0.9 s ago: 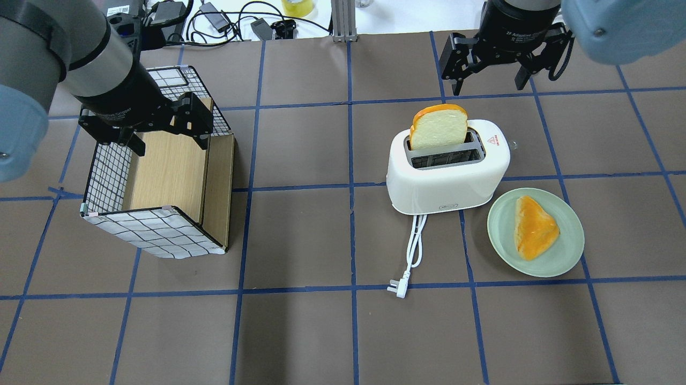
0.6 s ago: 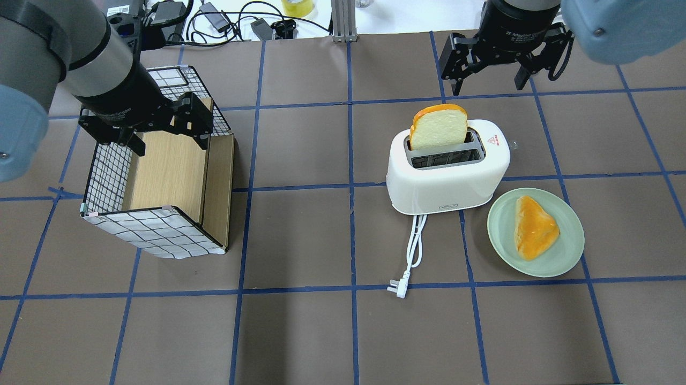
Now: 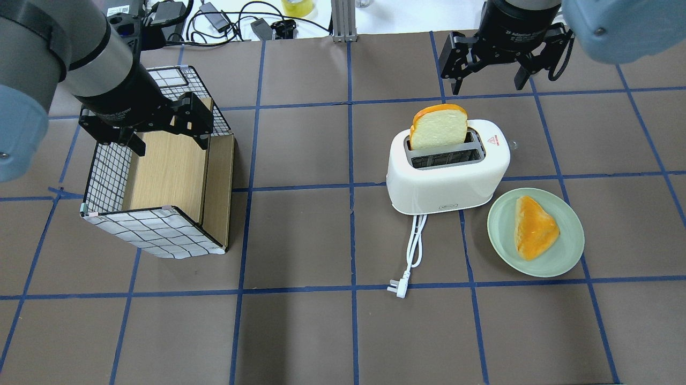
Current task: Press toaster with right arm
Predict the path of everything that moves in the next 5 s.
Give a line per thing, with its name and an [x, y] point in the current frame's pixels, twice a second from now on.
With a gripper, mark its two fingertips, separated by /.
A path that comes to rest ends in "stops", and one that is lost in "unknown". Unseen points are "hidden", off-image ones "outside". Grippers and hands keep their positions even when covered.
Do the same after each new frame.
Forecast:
bread slice with orange crust: [439, 132] [439, 132] [439, 132] [439, 132] [439, 132] [439, 132] [439, 132] [439, 137] [440, 143] [442, 147] [443, 151]
robot's right gripper: [457, 90]/[515, 86] [461, 87]/[508, 85] [510, 89]/[510, 89] [538, 104]/[539, 104] [523, 116]/[523, 116] [514, 130]/[514, 130] [512, 136]/[512, 136] [510, 142]/[510, 142] [508, 146]/[508, 147] [507, 151]/[507, 151] [507, 153]/[507, 153]

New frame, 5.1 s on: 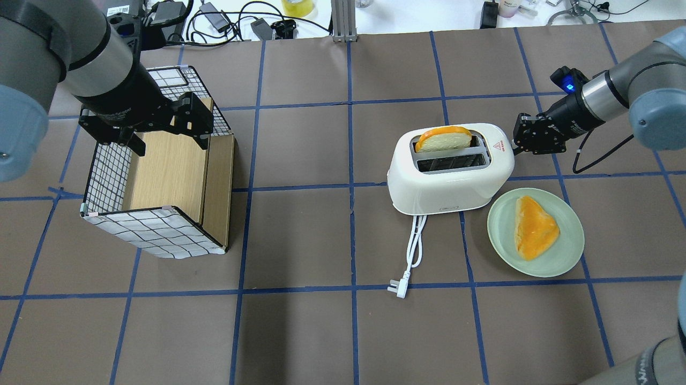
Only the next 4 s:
bread slice with orange crust: [443, 151] [443, 152] [443, 146] [439, 132] stops
robot's right gripper: [507, 153]/[507, 153] [506, 154]/[506, 154] [511, 148]/[511, 148] [527, 136]/[528, 136] [552, 105]/[552, 105] [550, 76]/[550, 76] [496, 88]/[496, 88] [479, 101]/[479, 101] [470, 99]/[487, 98]

